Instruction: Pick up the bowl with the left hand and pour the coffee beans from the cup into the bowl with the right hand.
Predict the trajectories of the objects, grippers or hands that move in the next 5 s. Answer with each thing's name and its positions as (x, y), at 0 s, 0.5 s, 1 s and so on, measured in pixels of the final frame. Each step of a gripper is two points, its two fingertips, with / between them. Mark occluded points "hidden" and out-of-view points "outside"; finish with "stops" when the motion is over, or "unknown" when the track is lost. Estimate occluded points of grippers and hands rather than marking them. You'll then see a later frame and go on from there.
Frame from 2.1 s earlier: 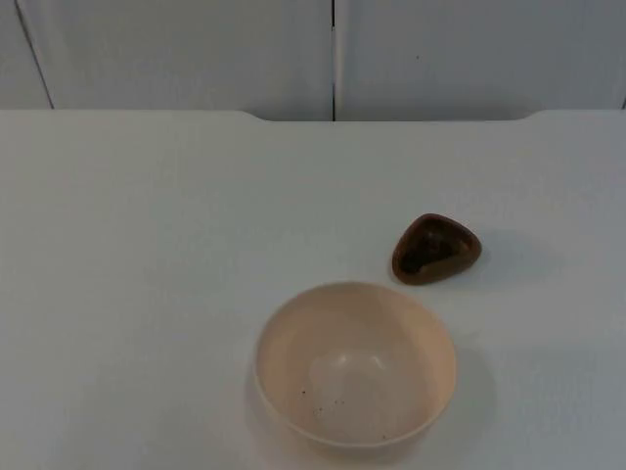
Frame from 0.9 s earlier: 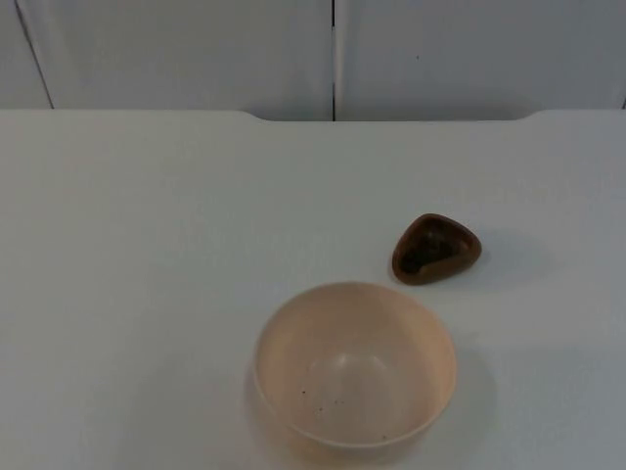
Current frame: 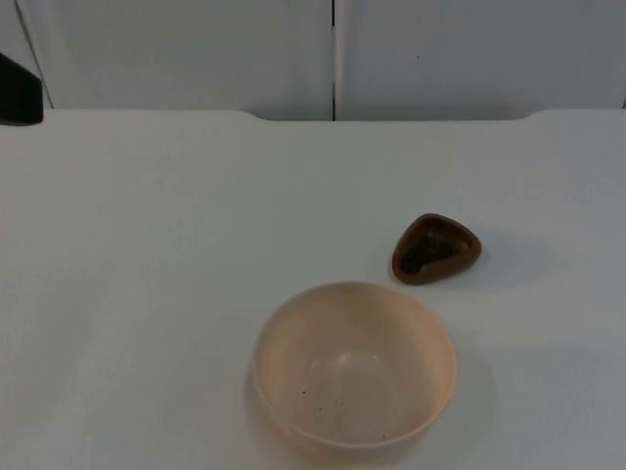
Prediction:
pale pink bowl: (355, 365) (355, 365) (355, 365) (355, 365) (355, 365) (355, 365) (345, 361) (329, 355) (325, 336) (299, 310) (252, 285)
robot's left gripper: outside/(22, 107) (45, 193)/(144, 171) (146, 275)/(242, 269) (173, 287)/(264, 280) (181, 341)/(270, 335) (200, 362)/(290, 360) (211, 372)/(284, 363) (242, 362)/(262, 359) (248, 334)/(260, 332) (251, 324)/(253, 324) (171, 280)/(173, 279)

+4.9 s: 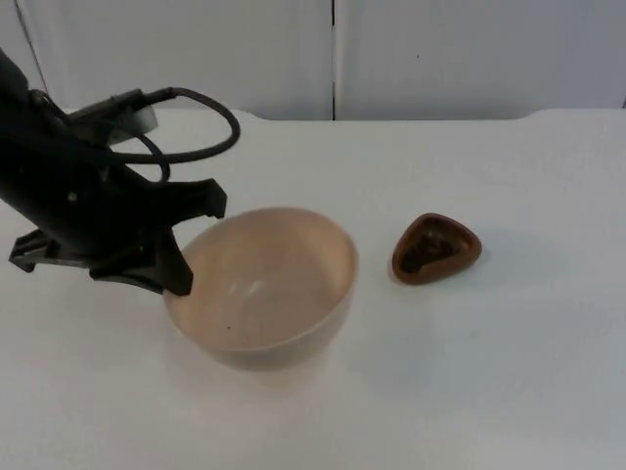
pale pink bowl: (261, 289) (214, 270) (201, 270) stops
robot's left gripper: (187, 289)/(188, 288) (126, 259)/(128, 258) stops
robot's right gripper: outside outside outside outside outside outside outside outside (532, 67)/(609, 45) (484, 167)/(546, 141) (461, 201)/(513, 176)

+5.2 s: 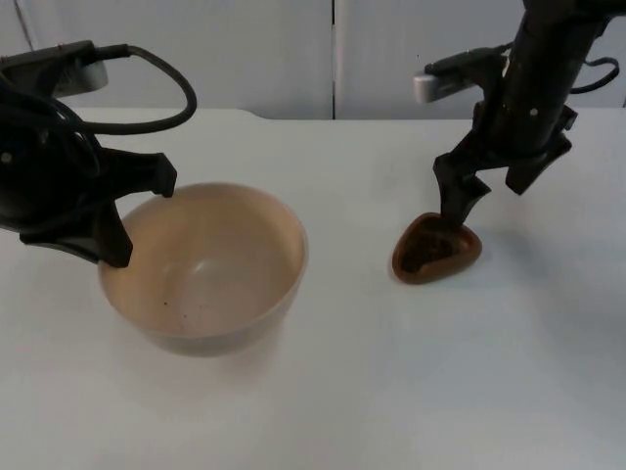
pale pink bowl: (203, 269) (203, 268) (203, 266) (203, 264) (203, 264) (205, 264) (207, 262) (208, 261) stops
brown triangular wooden cup: (435, 250) (439, 245) (442, 241) (447, 237) (463, 213) (439, 128) (371, 72) (288, 61) (262, 51) (254, 22) (247, 8)
dark coffee beans: (426, 253) (428, 247) (430, 241) (434, 236) (449, 212) (423, 128) (354, 74) (272, 68) (247, 62) (242, 36) (236, 26)
robot's right gripper: (457, 218)/(505, 195) (448, 237)/(489, 218) (459, 232)/(478, 224) (466, 229)/(471, 227) (480, 214)/(486, 212) (480, 101)/(486, 97) (378, 30)/(384, 25) (309, 29)/(315, 22) (285, 3)/outside outside outside

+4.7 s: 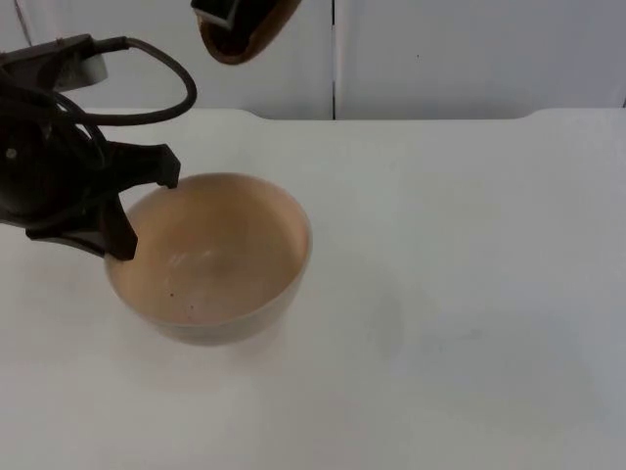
pale pink bowl: (209, 258) (211, 257) (212, 256) (212, 256) (215, 254) (216, 253) (216, 253) (217, 251) stops
brown triangular wooden cup: (251, 10) (244, 6) (228, 1) (228, 4) (209, 2) hidden (200, 4) (219, 7) (247, 11) (260, 17) (296, 59)
dark coffee beans: (240, 25) (234, 26) (221, 26) (231, 255) (220, 298) (218, 298) (217, 298) (218, 296) (220, 293) stops
robot's right gripper: outside outside outside outside outside outside outside outside outside outside (318, 2)/outside

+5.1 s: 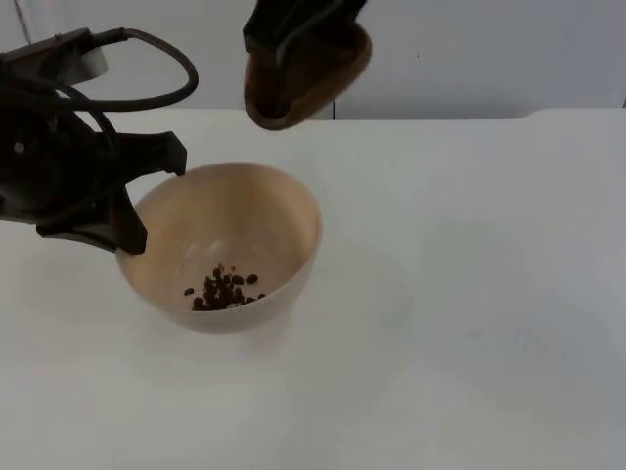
pale pink bowl: (219, 247) (217, 247) (210, 246) (213, 279) (214, 305) (215, 310) stops
brown triangular wooden cup: (305, 70) (341, 66) (425, 100) (471, 243) (492, 314) (490, 313) stops
dark coffee beans: (223, 292) (221, 291) (214, 289) (214, 321) (213, 346) (215, 350) stops
robot's left gripper: (139, 245)/(140, 245) (139, 245)/(140, 245) (132, 242)/(133, 241) (136, 275)/(138, 275) (139, 299)/(140, 299) (139, 306)/(141, 306) (139, 309)/(142, 308) (98, 312)/(190, 295) (91, 232)/(186, 214) (49, 96)/(155, 75) (18, 50)/(131, 25)
robot's right gripper: (330, 32)/(336, 25) (375, 48)/(382, 43) (457, 95)/(464, 92) (501, 237)/(508, 235) (522, 308)/(529, 306) (520, 310)/(527, 308) (519, 309)/(526, 307) (487, 311)/(542, 297) (493, 245)/(558, 231) (546, 67)/(624, 59) outside

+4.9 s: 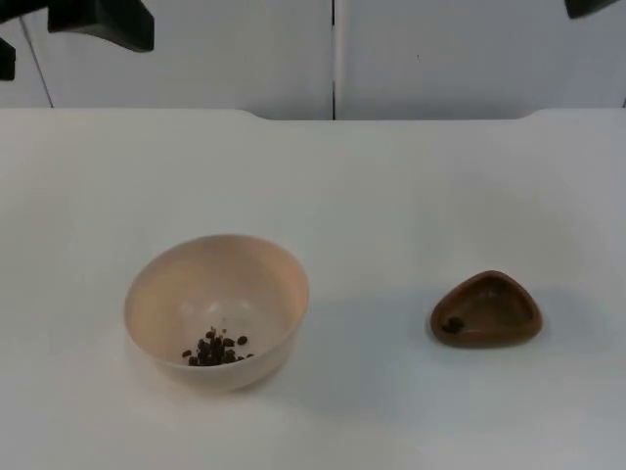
robot's left gripper: (25, 60)/(136, 36) outside outside outside outside outside outside outside outside stops
robot's right gripper: (591, 2)/outside outside outside outside outside outside outside outside outside outside outside

